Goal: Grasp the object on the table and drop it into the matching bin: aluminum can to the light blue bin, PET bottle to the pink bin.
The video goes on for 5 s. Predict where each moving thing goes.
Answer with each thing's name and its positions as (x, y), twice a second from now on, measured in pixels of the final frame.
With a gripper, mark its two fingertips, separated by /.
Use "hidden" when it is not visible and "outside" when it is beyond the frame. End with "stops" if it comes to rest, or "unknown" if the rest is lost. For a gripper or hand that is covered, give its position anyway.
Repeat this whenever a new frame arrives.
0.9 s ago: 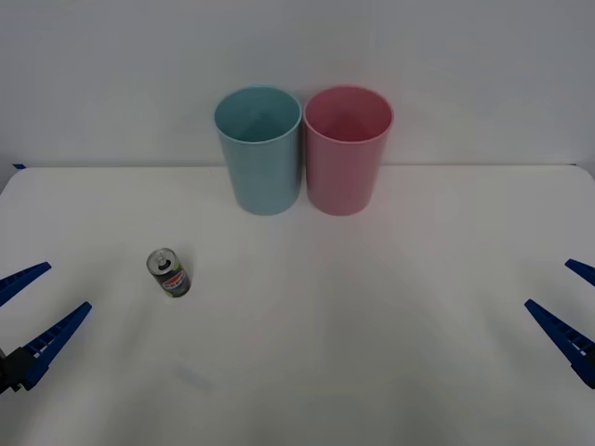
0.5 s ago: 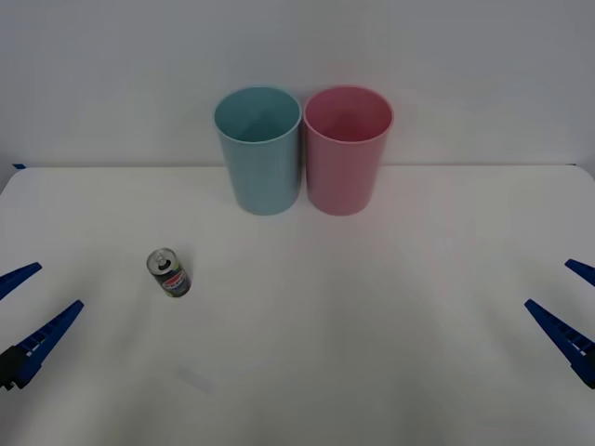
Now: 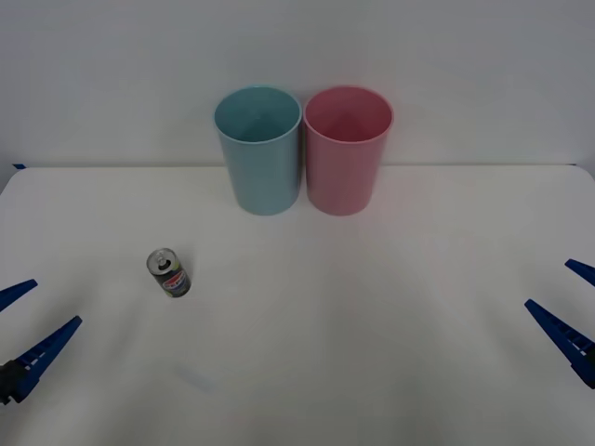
black Pepsi can: (168, 273) (168, 273) (168, 273) (168, 273) (168, 273) (168, 273) (168, 273) (168, 273) (168, 273) (165, 269) (161, 253)
robot's left gripper: (73, 319)/(32, 284) (82, 340)/(36, 308) (103, 346)/(53, 320) (125, 335)/(76, 315) (149, 314)/(104, 297) (167, 298)/(123, 283) (182, 281)/(139, 268) (192, 271)/(151, 259) (185, 268)/(162, 261) (177, 265)/(174, 264) (175, 246)/(172, 244)

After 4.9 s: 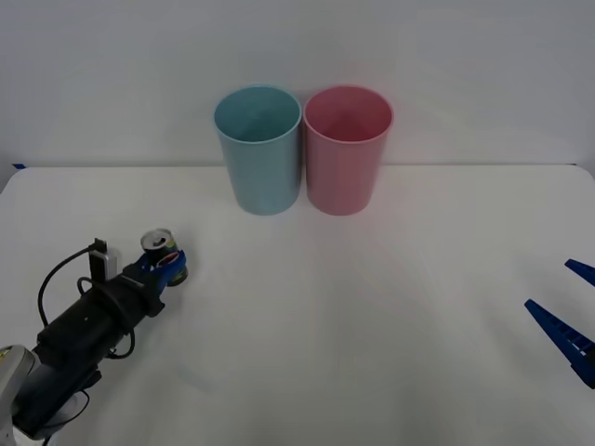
black Pepsi can: (165, 257) (138, 225) (139, 170) (141, 114) (162, 75) (198, 54) (232, 48) hidden hidden hidden (264, 155)
robot's left gripper: (176, 249)/(173, 248) (152, 219)/(149, 218) (140, 173)/(137, 172) (149, 110)/(146, 109) (177, 61)/(174, 61) (214, 47)/(211, 47) (248, 40)/(245, 40) (258, 43)/(247, 41) (274, 47)/(230, 40) (235, 61)/(193, 53) (167, 97)/(126, 86)

